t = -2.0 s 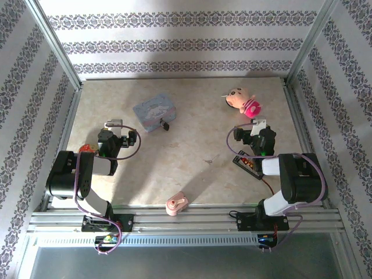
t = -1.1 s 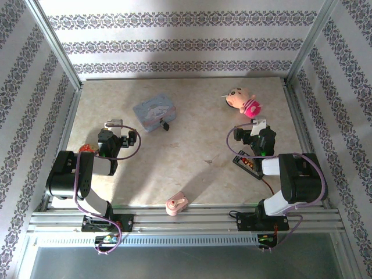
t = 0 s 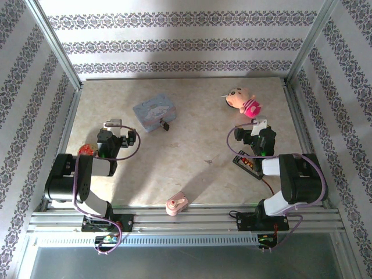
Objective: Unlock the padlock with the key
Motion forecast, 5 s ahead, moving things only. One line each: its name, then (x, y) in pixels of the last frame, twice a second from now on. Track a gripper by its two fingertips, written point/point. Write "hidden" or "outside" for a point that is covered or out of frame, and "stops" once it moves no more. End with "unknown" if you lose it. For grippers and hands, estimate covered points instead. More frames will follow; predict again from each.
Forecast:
small silver key: (208, 162) (208, 162) (208, 162) (208, 162) (208, 162) hidden hidden hidden (201, 151) (199, 144) (198, 142)
robot's left gripper: (111, 128)/(131, 129) (101, 121)/(122, 119) (114, 127)/(132, 123) (140, 136)/(157, 135) (139, 138)/(157, 136) (139, 138)/(157, 136) (139, 139)/(157, 137) (139, 138)/(157, 136) (143, 137)/(159, 135) (164, 128)/(173, 129) (186, 133)/(192, 135)
robot's right gripper: (240, 125)/(259, 125) (245, 121)/(266, 122) (239, 130)/(251, 132) (218, 154)/(228, 156) (209, 158)/(217, 159) (207, 159)/(213, 160) (208, 160)/(212, 161) (209, 162)/(210, 163) (206, 157)/(206, 157) (202, 147)/(202, 147) (200, 143)/(200, 143)

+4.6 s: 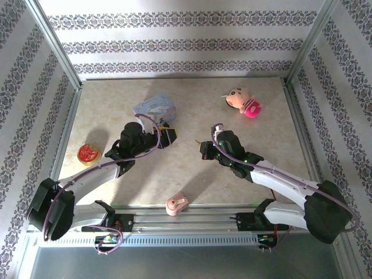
small silver key: (198, 142) (198, 142) (198, 142) (198, 142) (198, 142) hidden hidden hidden hidden hidden (186, 142)
robot's left gripper: (169, 130)/(177, 131) (189, 134)/(194, 136) (192, 139)/(197, 140) (193, 139)/(197, 140) (196, 139)/(196, 139) (191, 136)/(191, 136) (189, 138)/(189, 138) (187, 139)/(187, 139) (186, 139)/(189, 139) (168, 124)/(177, 127) (177, 126)/(183, 133)
robot's right gripper: (201, 145)/(201, 145) (199, 143)/(199, 143) (199, 143)/(199, 143) (198, 143)/(198, 143) (199, 143)/(199, 143) (202, 142)/(206, 141) (187, 149)/(192, 145) (185, 144)/(190, 140) (187, 142)/(187, 142) (192, 141)/(192, 141) (182, 149)/(182, 149)

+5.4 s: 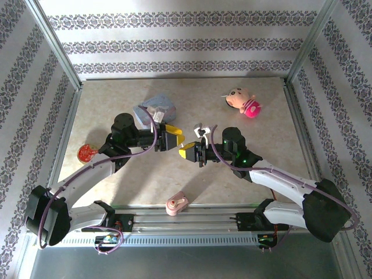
small silver key: (183, 146) (182, 146) (182, 145) (182, 143) (181, 141) (181, 139) stops
robot's left gripper: (182, 132)/(184, 138) (183, 138)/(184, 142) (184, 142)/(184, 143) (181, 140)/(181, 140) (180, 134)/(180, 134) stops
robot's right gripper: (180, 151)/(180, 151) (179, 150)/(179, 150) (179, 150)/(179, 150) (179, 148)/(181, 144) (181, 144)/(183, 141) stops

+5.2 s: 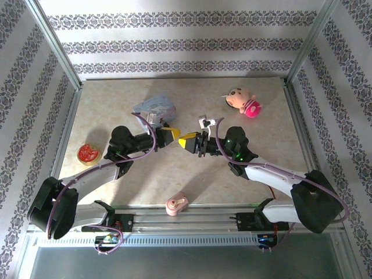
small silver key: (180, 137) (180, 137) (179, 137) (191, 139) (204, 141) (211, 142) (215, 143) stops
robot's left gripper: (179, 132)/(179, 132) (179, 131)/(179, 131) (177, 128)/(178, 129) (153, 120)/(167, 117) (155, 129)/(175, 124) (156, 128)/(174, 123) (152, 129)/(168, 123) (141, 137)/(156, 131) (151, 128)/(164, 124) (151, 128)/(162, 125) (153, 129)/(160, 127)
robot's right gripper: (179, 141)/(180, 139) (179, 140)/(179, 139) (180, 139)/(180, 139) (192, 140)/(192, 140) (204, 146)/(204, 146) (213, 148)/(213, 148) stops

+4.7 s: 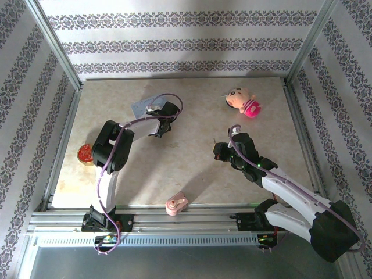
small silver key: (215, 142) (214, 142) (214, 143) (214, 144) (214, 144) (213, 145) (209, 148) (201, 153) (193, 158) (186, 159) (183, 157)
light blue tin box: (152, 111) (152, 111) (155, 116) (158, 127) (159, 129) (159, 128) (160, 129) (162, 129) (164, 130) stops
robot's left gripper: (151, 129)/(161, 126) (154, 128)/(161, 127) (157, 134)/(162, 133) (156, 150)/(167, 148) (154, 147)/(164, 145) (156, 146)/(163, 145) (156, 147)/(163, 146) (160, 148)/(166, 147) (169, 150)/(174, 148) (172, 150)/(177, 147) (174, 149)/(179, 146)
robot's right gripper: (215, 147)/(215, 147) (214, 147)/(214, 147) (214, 147)/(214, 147) (214, 149)/(214, 149) (213, 149)/(213, 149) (213, 150)/(213, 150) (212, 151)/(212, 151) (208, 153)/(208, 153) (193, 161)/(193, 161) (185, 163)/(185, 163) (183, 160)/(183, 160)

